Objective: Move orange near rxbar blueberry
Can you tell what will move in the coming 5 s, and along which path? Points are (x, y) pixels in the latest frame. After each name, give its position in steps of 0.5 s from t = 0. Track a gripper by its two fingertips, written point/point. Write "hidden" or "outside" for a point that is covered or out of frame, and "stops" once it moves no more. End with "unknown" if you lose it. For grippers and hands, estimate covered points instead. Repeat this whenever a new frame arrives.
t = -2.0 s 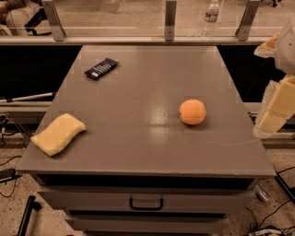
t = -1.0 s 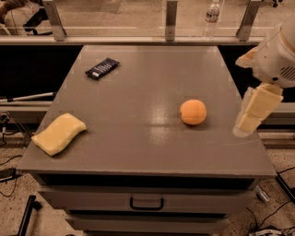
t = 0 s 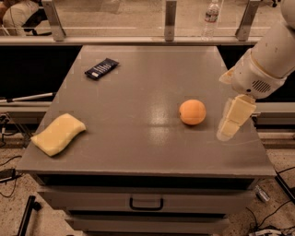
orange: (193, 112) (193, 112) (193, 112) (192, 113) (192, 115) (190, 118) (190, 118) (186, 106) (183, 94) (166, 83) (150, 72)
robot gripper with yellow fingers: (222, 137)/(220, 80) (212, 137)/(212, 80) (204, 141)/(204, 83) (198, 142)/(197, 91) (192, 133)/(191, 102) (191, 130)/(189, 108) (190, 129)/(189, 107) (186, 118)/(185, 96) (183, 107)/(182, 85) (166, 96)/(166, 74) (150, 84)/(150, 63)

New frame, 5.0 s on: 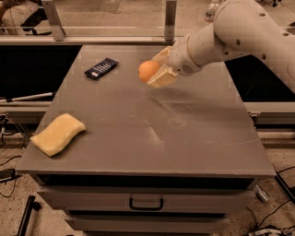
orange: (150, 72) (136, 70) (127, 68) (121, 66) (119, 65) (119, 63) (117, 62) (113, 64) (110, 70) (106, 72) (106, 72)
robot gripper with yellow fingers: (150, 84)/(150, 63) (136, 81)/(136, 61) (127, 80)/(127, 60) (121, 77)/(121, 58) (118, 75)/(120, 57) (116, 73)/(120, 56) (114, 72)/(118, 55) (111, 74)/(115, 57) (109, 80)/(112, 62) (111, 92)/(121, 51) (113, 92)/(126, 47)

